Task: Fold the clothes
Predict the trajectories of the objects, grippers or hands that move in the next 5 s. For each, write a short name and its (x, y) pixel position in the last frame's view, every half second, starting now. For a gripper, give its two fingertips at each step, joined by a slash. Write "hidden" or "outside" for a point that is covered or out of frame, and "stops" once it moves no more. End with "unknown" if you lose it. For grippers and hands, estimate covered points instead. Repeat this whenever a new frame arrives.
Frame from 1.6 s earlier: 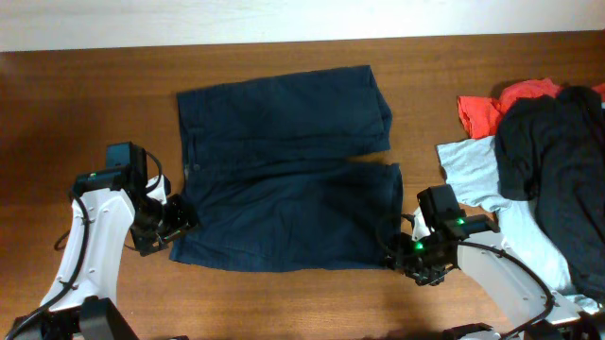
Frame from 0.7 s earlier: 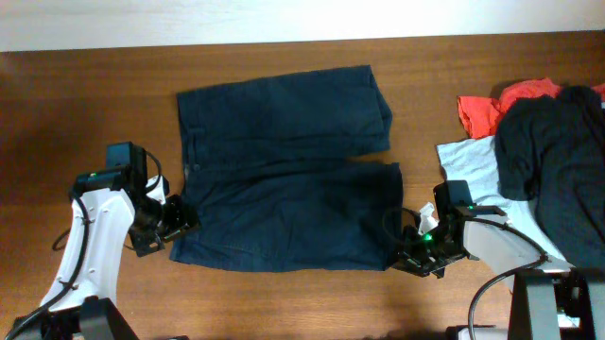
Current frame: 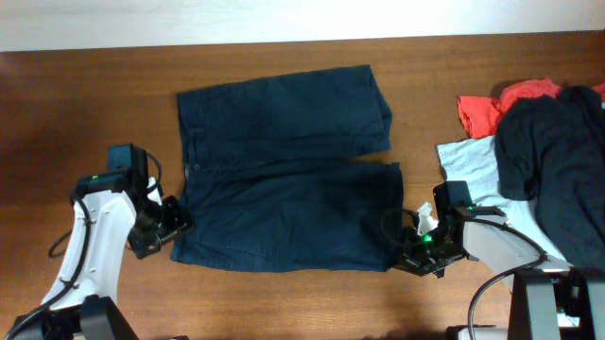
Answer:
navy blue shorts: (286, 172) (286, 172) (286, 172) (287, 172) (287, 173) (289, 174) (290, 173) (288, 168) (284, 162) (285, 161) (279, 158)
robot's left gripper: (159, 247)/(190, 229) (172, 259)/(187, 248) (172, 269)/(191, 254) (180, 252)/(181, 251) (180, 258)/(180, 258) (176, 254)/(176, 254) (172, 253)/(172, 253) (160, 207)/(160, 207) (165, 169)/(165, 169) (164, 158)/(164, 158) (156, 146)/(156, 146)
robot's right gripper: (391, 263)/(394, 265) (390, 263)/(394, 265) (390, 263)/(394, 265) (391, 263)/(393, 264) (396, 260)/(396, 260) (411, 236)/(412, 236) (426, 236)/(427, 236) (431, 201)/(432, 201) (422, 172)/(422, 172) (403, 141)/(403, 141) (382, 114)/(382, 114)

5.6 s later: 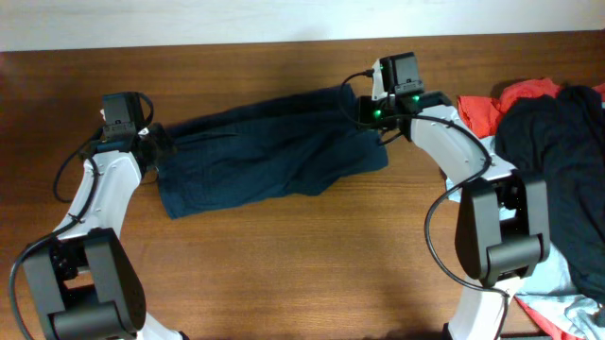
robot's left gripper: (153, 147)/(153, 147) (133, 160)/(165, 138) (145, 109)/(150, 105) (216, 133)/(216, 133) (208, 130)/(208, 130) (204, 122)/(204, 122) (201, 124)/(201, 124) (187, 98)/(187, 98) (209, 139)/(209, 139) (206, 151)/(206, 151) (200, 155)/(200, 155)
robot's right gripper: (362, 113)/(362, 113) (331, 99)/(368, 95) (337, 95)/(349, 90) (312, 117)/(313, 117) (299, 99)/(300, 98) (297, 93)/(305, 89) (297, 107)/(308, 102) (294, 92)/(312, 84) (314, 132)/(315, 131) (334, 147)/(334, 147) (349, 151)/(350, 151)

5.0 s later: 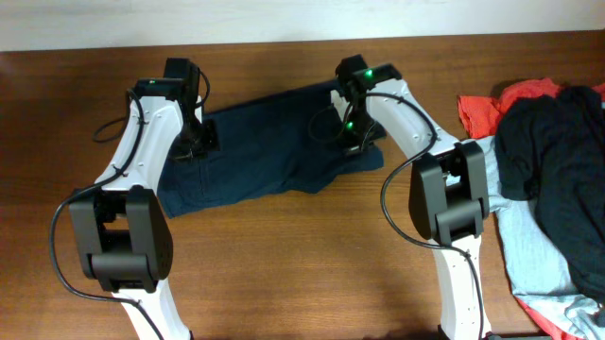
navy blue shorts: (264, 151) (264, 151) (270, 154) (290, 162) stops
robot's left gripper: (200, 155)/(200, 155) (184, 149)/(184, 149) (161, 150)/(161, 150) (162, 152)/(162, 152) (205, 148)/(205, 148) (254, 152)/(254, 152) (233, 165)/(233, 165) stops
robot's right gripper: (349, 151)/(350, 151) (334, 139)/(334, 139) (341, 161)/(341, 161) (363, 186)/(363, 186) (349, 156)/(350, 156) (303, 163)/(303, 163) (295, 164)/(296, 164) (293, 188)/(294, 188) (290, 174)/(290, 174) (284, 209)/(285, 209) (290, 220)/(290, 220)

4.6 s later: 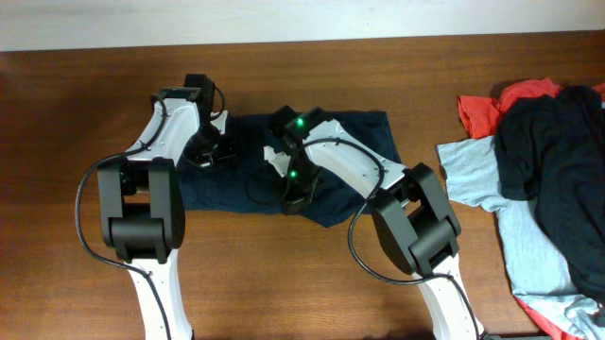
robot's right gripper: (285, 213)/(286, 213) (292, 215)/(293, 215) (288, 186)/(289, 186) (295, 210)/(295, 210) (293, 175)/(293, 175) (289, 174)/(289, 174) (295, 166)/(296, 166) (289, 134)/(290, 134) (294, 155)/(295, 155) (287, 117)/(287, 117) (280, 130)/(281, 130)

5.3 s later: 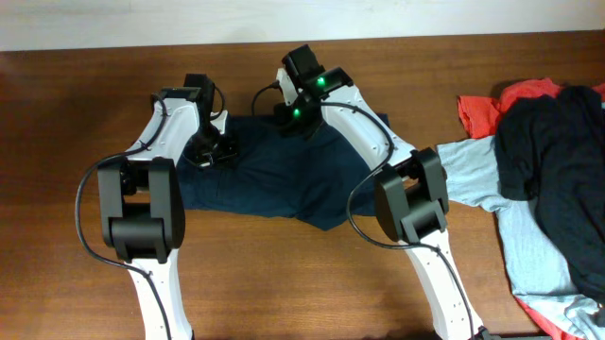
robot's right gripper: (282, 129)/(283, 129) (282, 131)/(283, 131) (304, 106)/(305, 106) (328, 126)/(328, 126) (381, 129)/(381, 129) (424, 127)/(424, 127) (365, 146)/(365, 146) (317, 196)/(318, 196) (326, 223)/(327, 223) (367, 211)/(367, 211) (399, 211)/(399, 211)

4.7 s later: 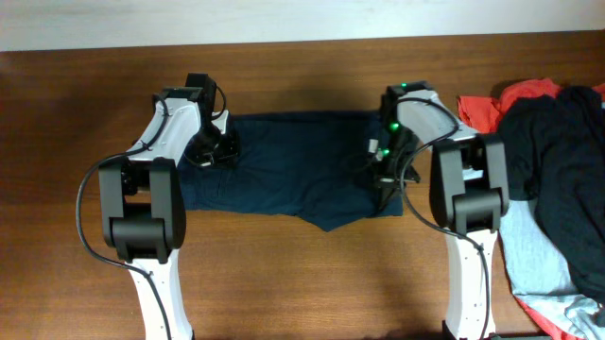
robot's left gripper: (231, 165)/(231, 165) (231, 165)/(231, 165) (226, 125)/(230, 124) (159, 122)/(203, 109) (162, 132)/(202, 125) (183, 166)/(218, 159) (183, 163)/(217, 156) (183, 163)/(217, 157) (190, 165)/(207, 161) (201, 167)/(202, 167) (212, 147)/(217, 146)
robot's right gripper: (380, 207)/(381, 207) (418, 209)/(418, 209) (420, 178)/(420, 178) (407, 152)/(419, 154) (401, 159)/(419, 162) (401, 159)/(419, 162) (388, 140)/(395, 140) (316, 144)/(317, 144) (292, 163)/(292, 163) (292, 170)/(292, 170) (291, 170)/(291, 169)

